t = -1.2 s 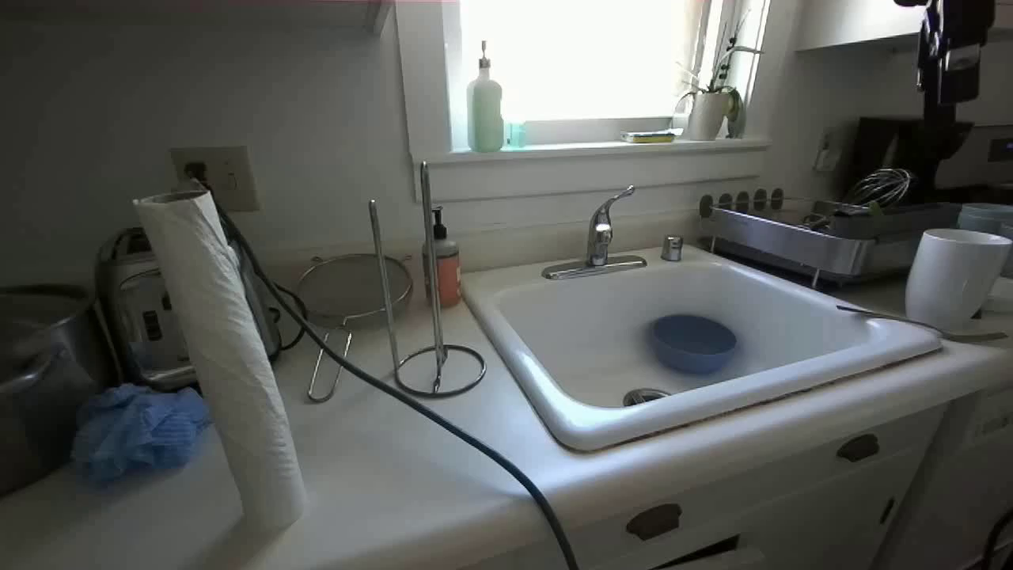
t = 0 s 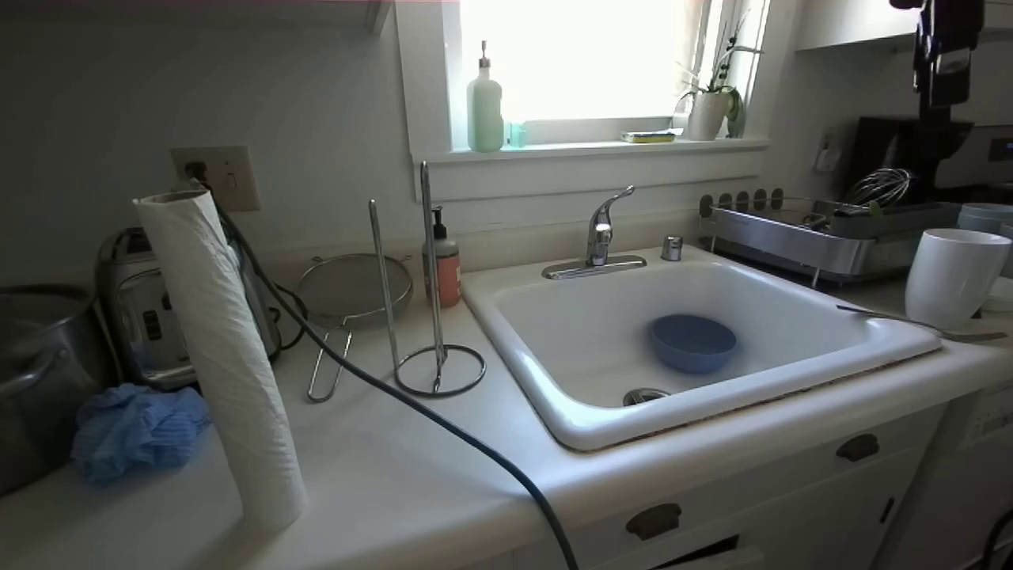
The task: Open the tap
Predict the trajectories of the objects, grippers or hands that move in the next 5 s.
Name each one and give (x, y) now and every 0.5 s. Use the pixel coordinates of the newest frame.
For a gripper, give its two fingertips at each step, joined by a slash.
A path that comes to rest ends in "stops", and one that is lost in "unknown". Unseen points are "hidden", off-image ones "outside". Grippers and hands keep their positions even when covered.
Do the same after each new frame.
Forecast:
gripper: (937, 129)/(948, 109) (824, 186)/(788, 177) (708, 189)/(665, 173) (673, 189)/(632, 172) (671, 191)/(630, 173) (658, 207)/(621, 187) (637, 203)/(617, 191) (630, 199)/(616, 190) (622, 193)/(616, 188) (622, 193)/(608, 181) (640, 188)/(606, 165)

